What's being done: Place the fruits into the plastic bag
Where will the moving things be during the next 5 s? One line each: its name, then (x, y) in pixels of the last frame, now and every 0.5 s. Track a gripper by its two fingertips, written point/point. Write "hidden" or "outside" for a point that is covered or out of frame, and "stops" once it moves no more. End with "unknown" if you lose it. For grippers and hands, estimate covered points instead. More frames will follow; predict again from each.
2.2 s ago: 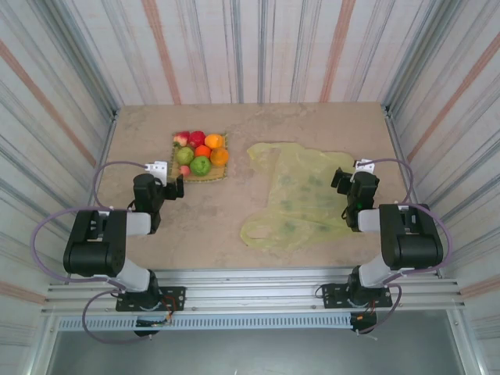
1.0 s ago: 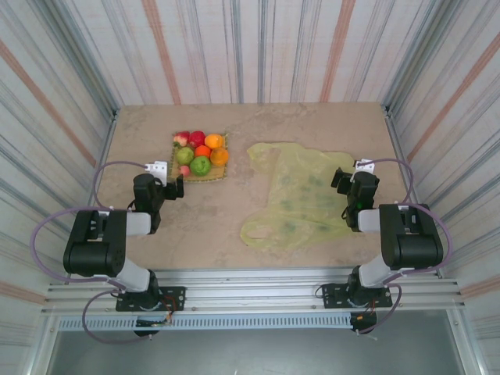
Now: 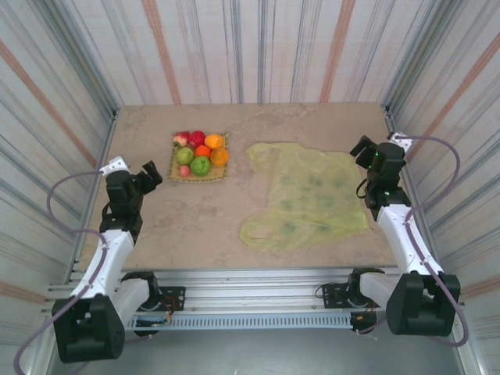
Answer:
yellow-green plastic bag: (305, 196) (305, 196) (305, 195) (305, 194) (309, 182) (304, 183) (295, 181) (288, 182) (287, 181) (289, 178) (291, 183)
robot's left gripper: (129, 177)/(152, 163) (178, 164)/(201, 157) (195, 164)/(219, 160) (194, 164)/(218, 160) (221, 164)/(245, 171) (253, 155)/(272, 170) (261, 163)/(261, 163) (226, 153)/(248, 168) (240, 152)/(250, 161) (252, 157)/(252, 157) (256, 159)/(256, 159)
robot's right gripper: (363, 138)/(388, 154) (287, 162)/(315, 165) (269, 178)/(295, 179) (285, 180)/(287, 180) (300, 163)/(300, 163) (295, 169)/(295, 169) (295, 159)/(295, 159) (289, 159)/(289, 159) (290, 158)/(290, 158) (292, 152)/(294, 151) (284, 171)/(302, 159)

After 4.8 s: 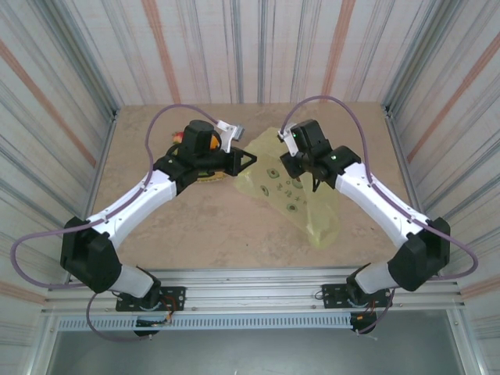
yellow-green plastic bag: (291, 183) (290, 183) (286, 171) (288, 171) (295, 180) (299, 175) (306, 172) stops
robot's left gripper: (255, 159)/(256, 159) (256, 159)/(257, 159) (241, 152)/(250, 153) (216, 150)/(238, 153) (205, 172)/(226, 171) (193, 169)/(215, 165) (183, 163)/(205, 160) (189, 161)/(212, 164) (192, 161)/(213, 165) (194, 164)/(215, 168) (197, 165)/(213, 168)
robot's right gripper: (285, 161)/(298, 152) (286, 180)/(301, 170) (296, 152)/(296, 152) (304, 149)/(304, 149) (304, 149)/(304, 149) (304, 143)/(304, 143) (302, 150)/(302, 150) (303, 151)/(303, 151) stops

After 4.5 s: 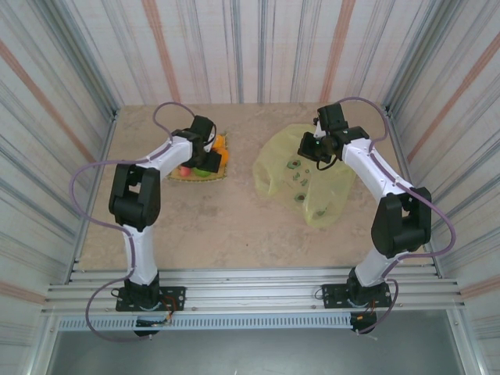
yellow-green plastic bag: (305, 173) (304, 173) (303, 173) (296, 172) (288, 174) (282, 176) (280, 174) (284, 175) (289, 176) stops
bright green round fruit: (202, 166) hidden hidden (254, 196) (267, 194) (272, 183) (278, 182) (287, 180) (296, 179) stops
robot's left gripper: (194, 164)/(215, 168) (197, 165)/(213, 168) (207, 170)/(224, 173) (263, 203)/(275, 213) (261, 190)/(275, 197) (272, 177)/(287, 183) (275, 181)/(292, 185) (272, 178)/(293, 185) (238, 184)/(258, 191) (176, 178)/(197, 172) (171, 174)/(187, 167)
robot's right gripper: (301, 153)/(301, 153) (301, 154)/(301, 154) (298, 154)/(298, 154) (290, 143)/(290, 144) (289, 155)/(289, 155) (281, 154)/(281, 154) (283, 158)/(283, 158) (295, 158)/(295, 158) stops

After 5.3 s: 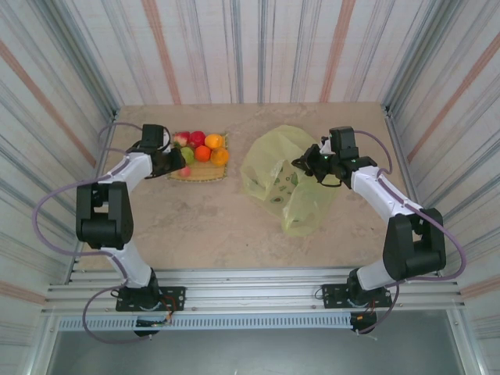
small pink-red fruit: (184, 170) (186, 170) (186, 169) (224, 197) (262, 203) (280, 184) hidden hidden (281, 178) stops
robot's left gripper: (174, 165)/(185, 162) (178, 163)/(180, 162) (176, 164)/(177, 164) (213, 186)/(214, 186) (260, 197)/(260, 197) (273, 174)/(274, 174) (278, 169)/(282, 168) (270, 171)/(284, 171) (245, 194)/(262, 194) (256, 201)/(267, 199) (270, 192)/(270, 192)
robot's right gripper: (293, 163)/(293, 163) (293, 163)/(293, 163) (293, 163)/(293, 163) (293, 161)/(293, 161) (287, 158)/(287, 159) (284, 158)/(284, 158) (283, 154)/(283, 154) (288, 155)/(288, 155) (288, 156)/(288, 156) (288, 156)/(288, 156) (302, 156)/(302, 157)

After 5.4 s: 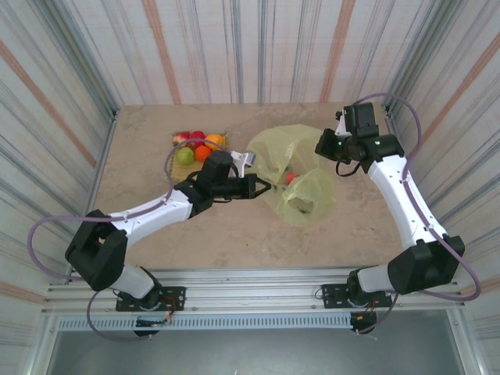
yellow-green plastic bag: (292, 173) (290, 176) (285, 175) (285, 175) (286, 176) (285, 179) stops
robot's left gripper: (270, 187)/(270, 186) (254, 199)/(265, 199) (195, 173)/(212, 170) (160, 167)/(178, 156) (159, 167)/(176, 153) (165, 165)/(181, 152) (171, 162)/(188, 149) (176, 161)/(191, 148) (180, 163)/(195, 150) (181, 162)/(193, 152) (177, 167)/(188, 157)
robot's right gripper: (317, 147)/(318, 147) (307, 156)/(307, 156) (302, 152)/(302, 152) (300, 153)/(300, 153) (298, 157)/(298, 157) (295, 157)/(295, 157) (294, 158)/(294, 158) stops

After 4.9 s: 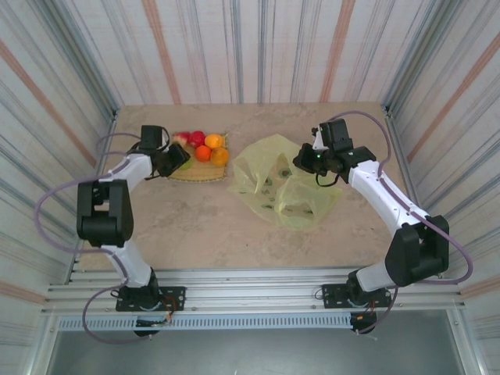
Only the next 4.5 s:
yellow-green pear: (183, 160) (216, 182) (262, 196) (279, 186) hidden hidden (286, 188) stops
robot's left gripper: (178, 166)/(189, 157) (207, 184)/(220, 182) (258, 196)/(272, 200) (274, 185)/(290, 189) (272, 178)/(291, 180) (272, 179)/(292, 182) (244, 175)/(262, 178) (193, 159)/(212, 155) (199, 153)/(219, 149) (209, 148)/(231, 150)

